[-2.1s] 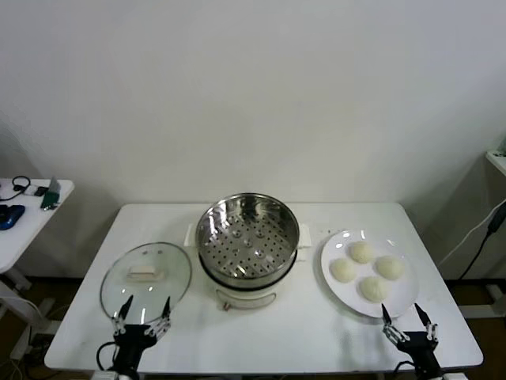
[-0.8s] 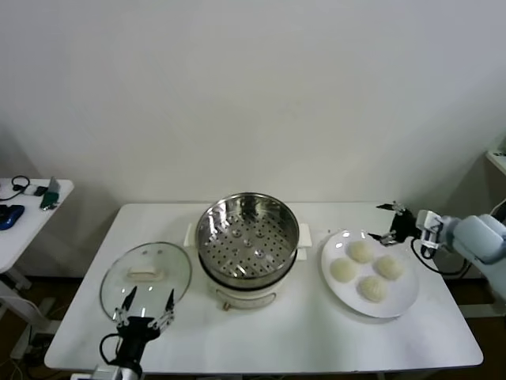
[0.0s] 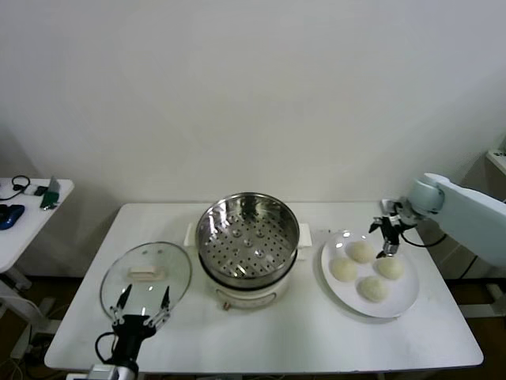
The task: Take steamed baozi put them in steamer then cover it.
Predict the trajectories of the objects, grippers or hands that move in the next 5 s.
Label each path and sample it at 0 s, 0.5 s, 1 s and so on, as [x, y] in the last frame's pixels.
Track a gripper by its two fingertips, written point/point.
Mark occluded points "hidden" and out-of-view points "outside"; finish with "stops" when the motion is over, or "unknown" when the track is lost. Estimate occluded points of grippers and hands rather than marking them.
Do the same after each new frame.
white baozi: [361, 252] [360, 252] [359, 249] [351, 229] [302, 181] [258, 206] [251, 220] [248, 220] stops
robot's right gripper: [373, 234]/[379, 260] [364, 239]/[371, 263] [361, 243]/[366, 262] [349, 218]/[357, 236] [285, 172]/[304, 188] [250, 206]/[273, 214] [244, 217]/[266, 224] [238, 212]/[265, 222] [288, 183]/[309, 206] [346, 219]/[357, 246] [352, 250]/[361, 277]

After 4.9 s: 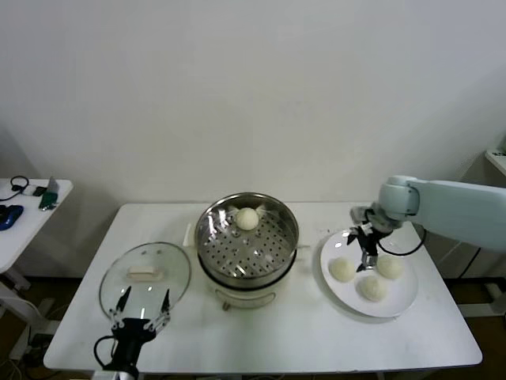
white baozi: [343, 269] [342, 269] [339, 267] [339, 254] [326, 211] [255, 199] [227, 228] [223, 238] stops
robot's left gripper: [133, 284]/[170, 287] [133, 286]/[170, 289] [132, 286]/[169, 289] [131, 285]/[169, 288] [134, 279]/[172, 281] [133, 275]/[171, 278] stops
robot's right gripper: [353, 248]/[361, 275] [346, 256]/[353, 282] [343, 259]/[348, 279] [347, 249]/[352, 268] [328, 187]/[334, 208] [253, 192]/[261, 214] [227, 217]/[235, 238] [221, 225]/[230, 249] [234, 215]/[246, 241] [324, 210]/[337, 239] [368, 255]/[380, 285]

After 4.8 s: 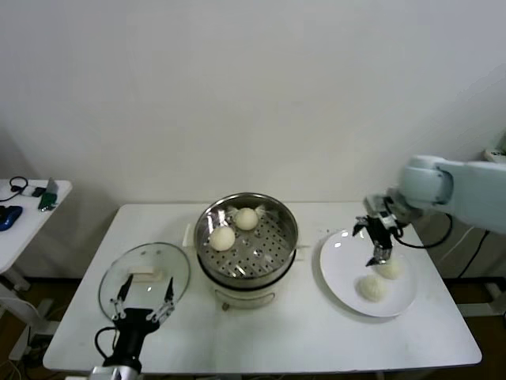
white baozi: [373, 288] [373, 288] [373, 288] [372, 285] [371, 281] [352, 230] [280, 215] [258, 248] [246, 259] stops
robot's left gripper: [134, 273]/[173, 276] [136, 277]/[174, 279] [136, 277]/[174, 279] [138, 277]/[176, 280] [135, 276]/[174, 279] [135, 275]/[173, 278] [130, 276]/[169, 278] [122, 279]/[161, 280] [120, 280]/[160, 280] [124, 278]/[163, 279] [128, 278]/[167, 280]
robot's right gripper: [359, 240]/[372, 270] [378, 267]/[388, 297] [378, 275]/[387, 305] [374, 277]/[381, 303] [371, 272]/[378, 295] [347, 219]/[358, 241] [271, 210]/[296, 226] [247, 253]/[273, 258] [233, 255]/[263, 260] [268, 220]/[299, 231] [359, 206]/[380, 231]

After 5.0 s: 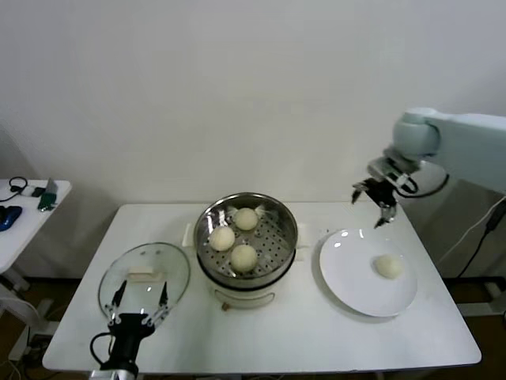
white baozi: [389, 267] [389, 267] [389, 266] [390, 264] [383, 235] [318, 195] [271, 224] [269, 231] [268, 238] stops
robot's left gripper: [128, 278]/[167, 280] [127, 281]/[166, 282] [128, 282]/[166, 283] [128, 282]/[167, 283] [128, 278]/[167, 279] [127, 274]/[166, 275] [121, 273]/[160, 273] [119, 273]/[158, 273] [117, 272]/[156, 272] [117, 268]/[157, 268] [125, 268]/[164, 269]
robot's right gripper: [359, 206]/[380, 231] [392, 240]/[407, 266] [391, 253]/[403, 278] [389, 257]/[398, 279] [382, 227]/[391, 249] [317, 187]/[327, 211] [273, 214]/[284, 238] [270, 226]/[279, 249] [266, 225]/[276, 252] [266, 189]/[269, 219] [318, 142]/[299, 166]

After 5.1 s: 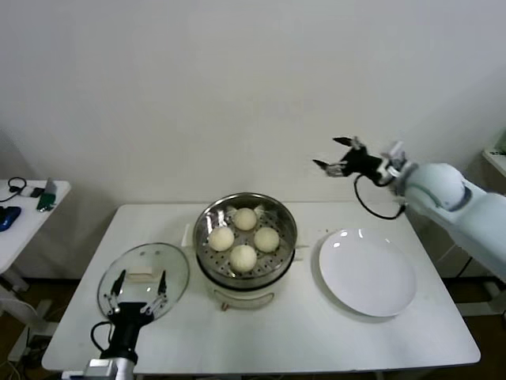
glass lid with white handle: [145, 283] [145, 283] [145, 283] [145, 283] [145, 283] [145, 283] [145, 283] [144, 283] [143, 283] [128, 261] [134, 225]
robot's left gripper: [126, 268]/[165, 269] [123, 270]/[163, 271] [110, 262]/[151, 267] [117, 254]/[145, 269] [130, 263]/[143, 281] [135, 257]/[143, 275] [135, 252]/[142, 270] [136, 256]/[139, 267] [137, 262]/[137, 264] [122, 244]/[123, 245] [110, 197]/[112, 199]
robot's right gripper: [335, 143]/[314, 165] [394, 173]/[365, 186] [404, 249]/[374, 255] [404, 275]/[373, 277] [406, 284]/[373, 284] [407, 289]/[375, 288] [404, 289]/[371, 288] [404, 289]/[371, 287] [402, 287]/[369, 285] [400, 287]/[367, 286] [398, 285]/[365, 284]

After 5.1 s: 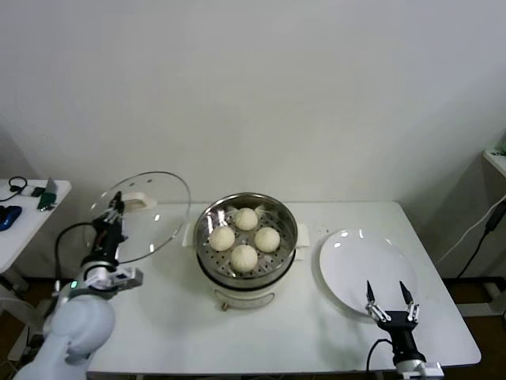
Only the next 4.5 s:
glass lid with white handle: [137, 217] [180, 220] [223, 222] [253, 228] [250, 233] [246, 235] stops
robot's left gripper: [117, 192]/[119, 194] [173, 189]/[174, 191] [220, 188]/[221, 190] [242, 198]/[243, 200] [242, 204]/[242, 206] [241, 207]/[241, 210] [241, 203]/[242, 210] [239, 199]/[247, 221] [202, 186]/[227, 209] [139, 217]/[176, 225]

